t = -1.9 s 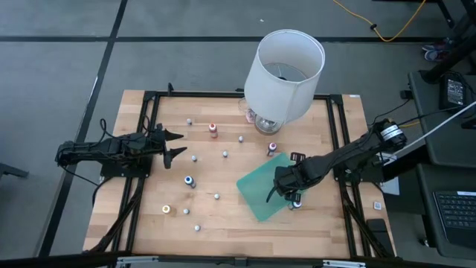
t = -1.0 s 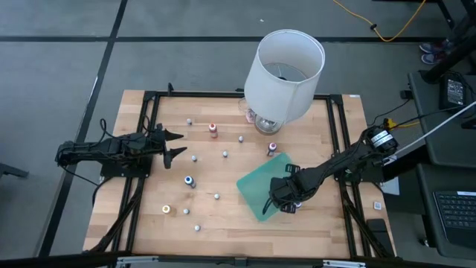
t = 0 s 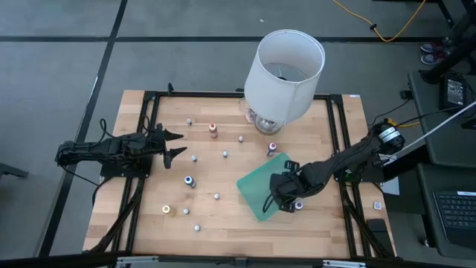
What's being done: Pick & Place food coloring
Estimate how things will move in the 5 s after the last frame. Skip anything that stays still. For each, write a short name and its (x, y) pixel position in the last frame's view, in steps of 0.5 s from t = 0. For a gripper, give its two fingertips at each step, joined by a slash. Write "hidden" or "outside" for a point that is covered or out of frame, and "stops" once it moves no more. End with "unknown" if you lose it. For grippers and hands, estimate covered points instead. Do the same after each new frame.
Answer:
blue-label food coloring bottle: (297, 205) hidden hidden hidden (296, 205) (296, 205) (296, 205) (293, 198) (287, 178) (283, 166) hidden
robot's right gripper: (280, 190)/(281, 184) (262, 195)/(262, 188) (273, 207)/(272, 194) (298, 216)/(296, 202) (301, 211)/(299, 198) (298, 210)/(297, 198) (297, 209)/(297, 200) (299, 212)/(298, 206) (286, 175)/(288, 170) (284, 162)/(288, 158) (281, 161)/(285, 159)

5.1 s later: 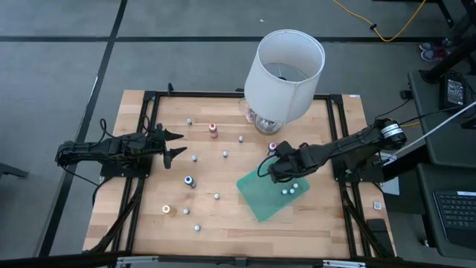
pink-label food coloring bottle: (271, 149) (271, 149) (271, 149) (271, 149) (271, 149) hidden hidden hidden (266, 161) (269, 168) (274, 176)
robot's right gripper: (281, 161)/(286, 158) (279, 162)/(285, 158) (278, 161)/(287, 154) (277, 151)/(285, 143) (272, 151)/(279, 143) (270, 150)/(278, 143) (270, 150)/(276, 144) (271, 149)/(274, 146) (265, 155)/(268, 152) (267, 168)/(270, 164) (275, 178)/(278, 174)

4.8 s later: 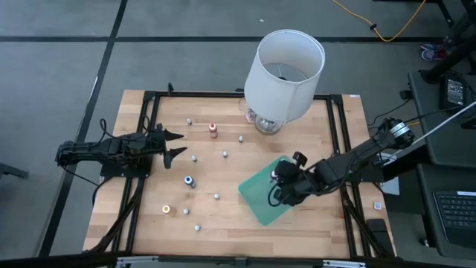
robot's right gripper: (275, 176)/(277, 171) (276, 174)/(279, 171) (275, 171)/(278, 168) (273, 174)/(278, 168) (271, 170)/(278, 161) (273, 164)/(278, 154) (282, 159)/(285, 150) (287, 142)/(296, 126) (293, 136)/(302, 121) (298, 133)/(307, 119) (303, 130)/(311, 117)

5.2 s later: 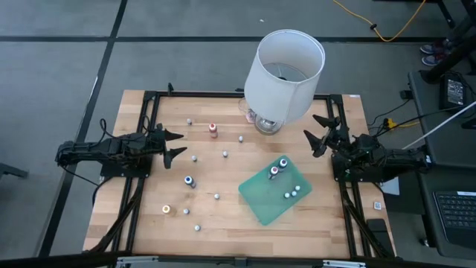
robot's left gripper: (184, 136)/(187, 147) (184, 136)/(187, 147) (184, 136)/(187, 147) (184, 135)/(188, 146) (184, 131)/(187, 142) (187, 119)/(193, 130) (206, 118)/(213, 129) (220, 116)/(227, 127) (228, 119)/(237, 127) (235, 126)/(243, 135) (234, 128)/(242, 137)

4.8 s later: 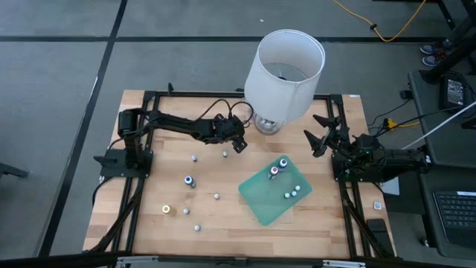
robot's left gripper: (234, 127)/(242, 136) (235, 129)/(243, 138) (239, 132)/(244, 142) (239, 131)/(244, 142) (239, 132)/(244, 142) (240, 134)/(243, 140) (242, 139)/(243, 141) (243, 140)/(244, 143) (243, 148)/(244, 151) (243, 165)/(244, 168) (258, 179)/(259, 182)

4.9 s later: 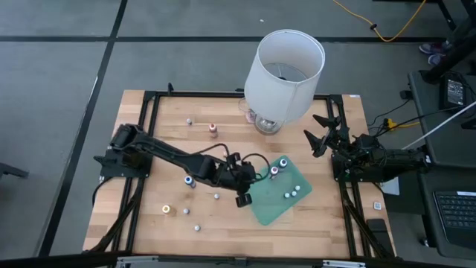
robot's left gripper: (253, 177)/(254, 180) (273, 185)/(273, 188) (278, 188)/(279, 191) (277, 192)/(278, 195) (277, 190)/(279, 196) (273, 181)/(277, 192) (263, 165)/(268, 177) (250, 149)/(256, 159) (224, 140)/(232, 148) (223, 143)/(229, 152) (223, 148)/(227, 157)

